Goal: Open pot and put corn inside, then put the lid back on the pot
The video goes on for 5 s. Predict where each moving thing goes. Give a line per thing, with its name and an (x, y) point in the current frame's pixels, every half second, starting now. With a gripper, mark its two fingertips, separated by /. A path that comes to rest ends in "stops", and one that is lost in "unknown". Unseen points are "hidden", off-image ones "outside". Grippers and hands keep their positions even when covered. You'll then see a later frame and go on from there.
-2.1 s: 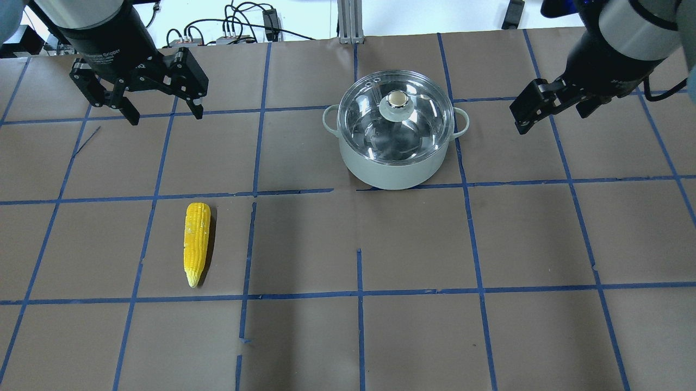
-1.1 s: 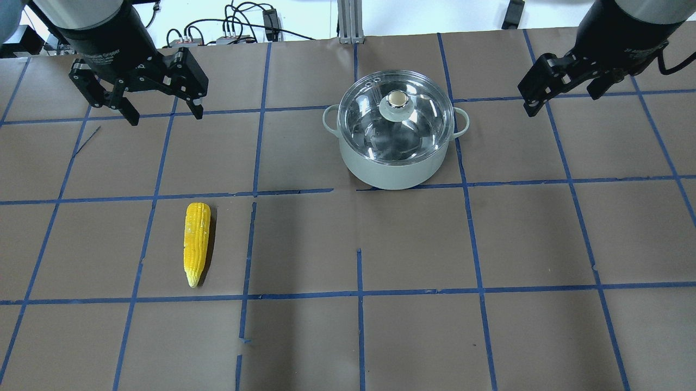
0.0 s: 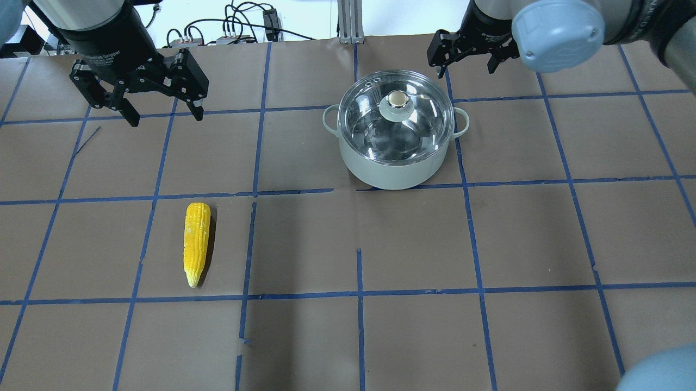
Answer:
glass pot lid: (396, 117) (396, 117) (396, 117) (396, 117) (396, 117) (396, 117) (396, 117) (396, 117) (396, 116) (396, 108) (409, 91)
robot's left gripper: (139, 121)/(198, 114) (140, 121)/(199, 114) (140, 121)/(199, 114) (140, 121)/(198, 114) (140, 121)/(199, 114) (140, 121)/(199, 114) (140, 121)/(199, 114) (140, 120)/(198, 114) (138, 118)/(198, 111) (137, 142)/(192, 135) (146, 184)/(190, 181)
robot's right gripper: (439, 76)/(486, 72) (402, 74)/(446, 73) (386, 88)/(429, 87) (384, 95)/(426, 93) (384, 98)/(425, 95) (379, 101)/(419, 97) (381, 102)/(414, 99) (383, 102)/(410, 100) (385, 102)/(408, 100) (385, 92)/(408, 90) (392, 70)/(417, 68)

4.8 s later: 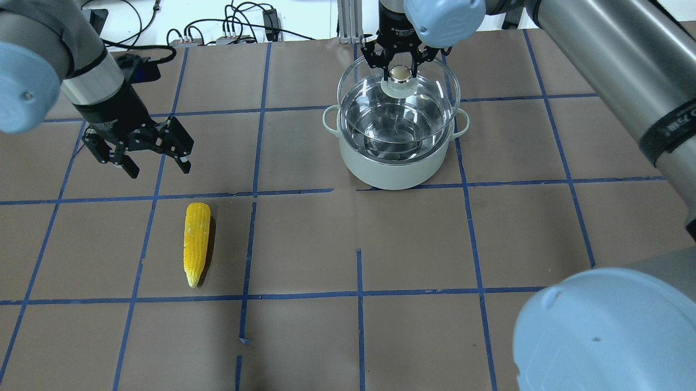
glass pot lid: (398, 96) (426, 85) (453, 86) (480, 95) (514, 129) (521, 173) (519, 190) (527, 181) (528, 179) (530, 178) (521, 162)
yellow corn cob: (197, 243) (197, 243) (196, 243) (195, 243) (214, 202) (273, 145) (324, 110) (364, 103) (374, 115) (393, 127) (391, 126)
robot's left gripper: (136, 170)/(185, 164) (159, 205)/(199, 205) (172, 221)/(209, 221) (183, 225)/(201, 225) (198, 183)/(215, 184) (255, 121)/(271, 120) (310, 84)/(322, 83) (348, 75)/(357, 74) (357, 88)/(366, 88) (346, 87)/(382, 84) (313, 78)/(353, 75)
robot's right gripper: (387, 79)/(411, 77) (406, 61)/(432, 58) (443, 62)/(473, 57) (465, 70)/(499, 64) (502, 101)/(537, 96) (511, 149)/(545, 146) (505, 167)/(537, 164) (513, 158)/(546, 155) (516, 156)/(549, 152) (516, 156)/(549, 152) (508, 141)/(540, 138)

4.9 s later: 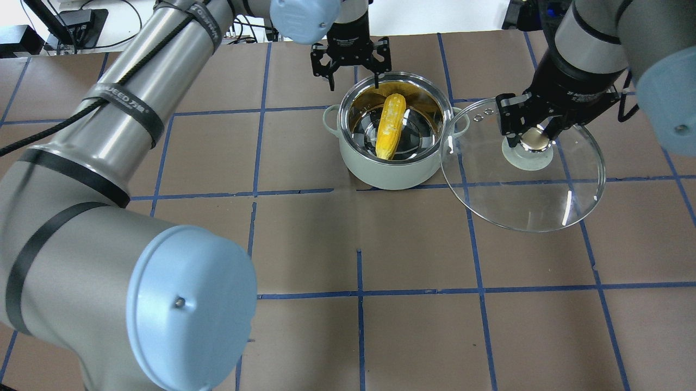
glass pot lid: (523, 164) (499, 140) (477, 113) (453, 112) (429, 111) (406, 110) (401, 111) (397, 113) stops
robot's left gripper: (321, 78)/(361, 75) (238, 95)/(282, 92) (162, 138)/(217, 135) (145, 138)/(204, 133) (122, 133)/(182, 124) (124, 127)/(184, 118) stops
robot's right gripper: (510, 143)/(542, 140) (489, 124)/(518, 121) (466, 95)/(493, 92) (429, 90)/(454, 88) (406, 91)/(430, 90) (396, 92)/(420, 90) (390, 93)/(413, 91) (386, 96)/(409, 94) (386, 99)/(409, 97) (386, 100)/(409, 98) (378, 99)/(415, 96)

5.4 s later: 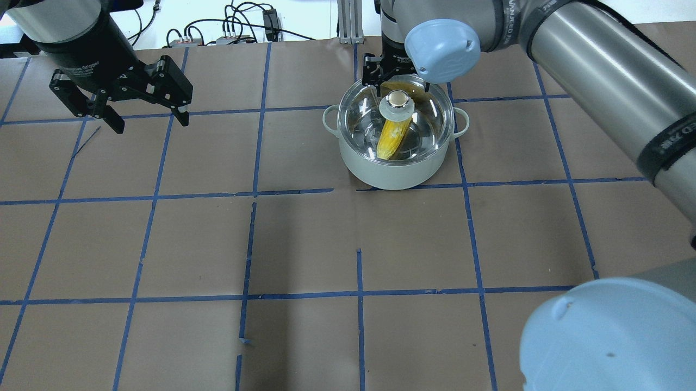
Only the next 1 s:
robot's right gripper: (381, 93)/(425, 90) (441, 67)/(491, 68) (502, 80)/(563, 83)

